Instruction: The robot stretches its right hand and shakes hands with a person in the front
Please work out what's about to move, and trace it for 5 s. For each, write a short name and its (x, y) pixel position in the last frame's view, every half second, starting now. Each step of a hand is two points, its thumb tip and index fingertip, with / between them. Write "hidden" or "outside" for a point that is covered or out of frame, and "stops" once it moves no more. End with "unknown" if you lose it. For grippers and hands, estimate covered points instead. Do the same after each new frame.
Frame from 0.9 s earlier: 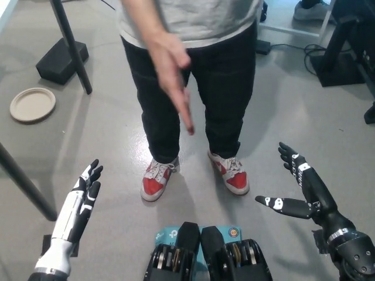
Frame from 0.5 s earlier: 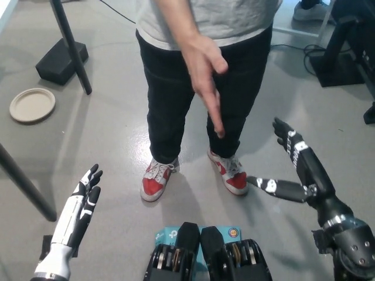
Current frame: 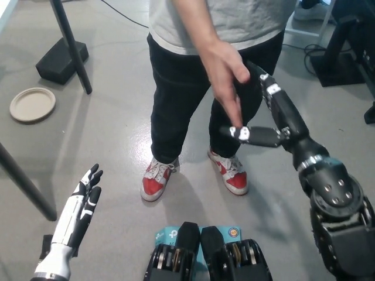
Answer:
left robot hand: (98, 188)/(97, 164) (98, 186)/(97, 163) (99, 182)/(98, 159) (100, 181)/(98, 158) (100, 182)/(98, 159) (100, 181)/(99, 158) (101, 180)/(100, 157) (101, 179)/(100, 156) (101, 180)/(100, 156) (102, 179)/(101, 155) (102, 176)/(101, 152)
right robot hand: (221, 131)/(247, 61) (203, 112)/(238, 58) (204, 80)/(217, 42) (212, 61)/(224, 21) (220, 44)/(240, 3) (211, 61)/(224, 16) (207, 78)/(220, 52) (207, 49)/(226, 25) (215, 33)/(238, 3) (204, 52)/(220, 23) (199, 65)/(213, 44)
human hand: (246, 79)/(239, 129) (260, 85)/(258, 130) (261, 83)/(247, 118) (276, 79)/(255, 108) (302, 79)/(277, 105) (279, 78)/(258, 104) (256, 87)/(242, 112) (276, 67)/(256, 95) (310, 62)/(279, 89) (277, 59)/(255, 90) (256, 61)/(239, 98)

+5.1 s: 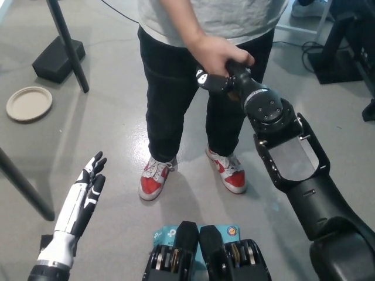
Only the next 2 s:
left robot hand: (102, 175)/(101, 152) (103, 173)/(103, 150) (104, 173)/(104, 150) (104, 174)/(105, 151) (106, 189)/(107, 166)
right robot hand: (199, 68)/(212, 49) (186, 90)/(213, 31) (232, 98)/(260, 15) (278, 170)/(307, 113) (277, 198)/(302, 145)
human hand: (253, 62)/(237, 100) (246, 37)/(247, 101) (228, 24)/(226, 101) (163, 51)/(154, 86) (105, 58)/(95, 81)

